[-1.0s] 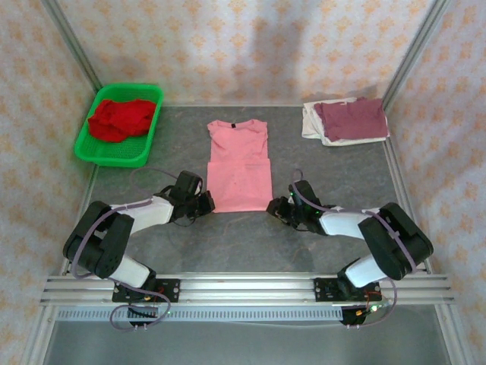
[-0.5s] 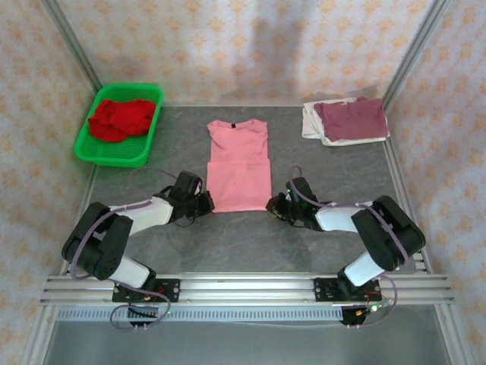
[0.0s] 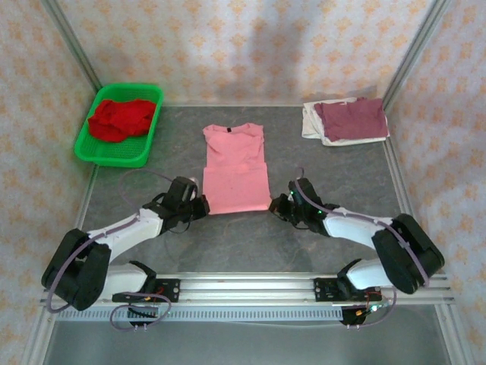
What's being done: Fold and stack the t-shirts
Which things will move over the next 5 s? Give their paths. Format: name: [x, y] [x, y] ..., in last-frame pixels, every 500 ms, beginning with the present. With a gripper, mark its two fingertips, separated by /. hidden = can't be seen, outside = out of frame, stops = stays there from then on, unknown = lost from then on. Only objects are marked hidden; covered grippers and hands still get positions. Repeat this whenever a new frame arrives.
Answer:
pink t-shirt: [236, 170] [235, 180] [233, 174] [234, 168] [234, 167] [235, 167] [235, 167] [234, 167] [232, 166] [247, 153] [294, 126]
robot's left gripper: [207, 207]/[207, 207] [205, 222]/[205, 222] [201, 172]/[201, 172] [195, 136]/[206, 132] [206, 163]/[216, 161] [209, 179]/[218, 177] [204, 160]/[214, 157] [206, 166]/[213, 164] [207, 166]/[214, 164] [186, 152]/[202, 146] [189, 164]/[208, 160]
robot's right gripper: [270, 207]/[270, 207] [273, 222]/[273, 222] [267, 167]/[267, 167] [259, 130]/[266, 133] [254, 161]/[255, 162] [247, 177]/[248, 178] [260, 152]/[270, 157] [256, 161]/[266, 166] [243, 165]/[248, 168] [257, 156]/[258, 156] [297, 106]/[298, 106]

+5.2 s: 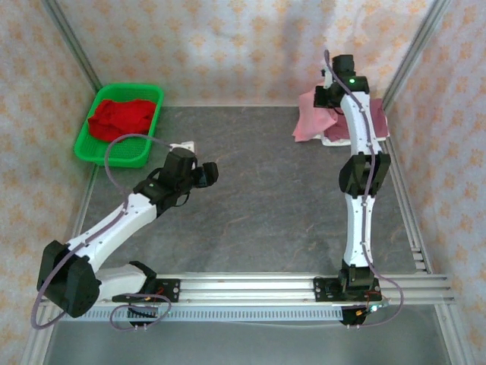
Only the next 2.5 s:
pink t-shirt: [318, 113] [333, 109] [347, 113] [352, 118] stops
robot's left gripper: [193, 170]/[213, 168] [202, 180]/[221, 179] [200, 178]/[220, 178] [173, 170]/[202, 167] [127, 187]/[155, 179] [140, 178]/[166, 173]
robot's right gripper: [318, 102]/[319, 102] [338, 94]/[339, 94] [363, 98]/[377, 99] [353, 103]/[380, 108] [338, 174]/[365, 183] [333, 171]/[358, 179]

